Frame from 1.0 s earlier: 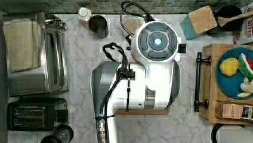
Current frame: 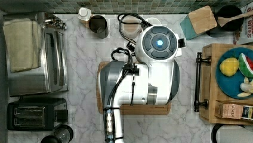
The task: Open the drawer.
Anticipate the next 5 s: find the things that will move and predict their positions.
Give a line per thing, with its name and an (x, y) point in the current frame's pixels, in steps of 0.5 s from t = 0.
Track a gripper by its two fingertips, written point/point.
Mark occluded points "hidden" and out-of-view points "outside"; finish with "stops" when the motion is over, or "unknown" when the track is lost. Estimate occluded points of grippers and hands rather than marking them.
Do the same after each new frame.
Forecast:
gripper: (154, 61)/(136, 49) (169, 62)/(149, 55) (198, 68)/(178, 61) (211, 74)/(191, 66) (212, 77)/(192, 72) (213, 72)/(193, 69) (214, 77)/(195, 74) (210, 80)/(192, 75) (204, 83)/(187, 78) (200, 85)/(184, 81) (198, 84)/(183, 80)

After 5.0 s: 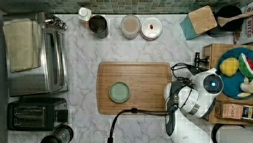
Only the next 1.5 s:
wooden drawer with black handle: (227, 83) (216, 82) (200, 81) (188, 81)
gripper: (198, 84)/(183, 80) (188, 80)/(173, 77) (172, 79)/(157, 74) (158, 78)/(142, 75)

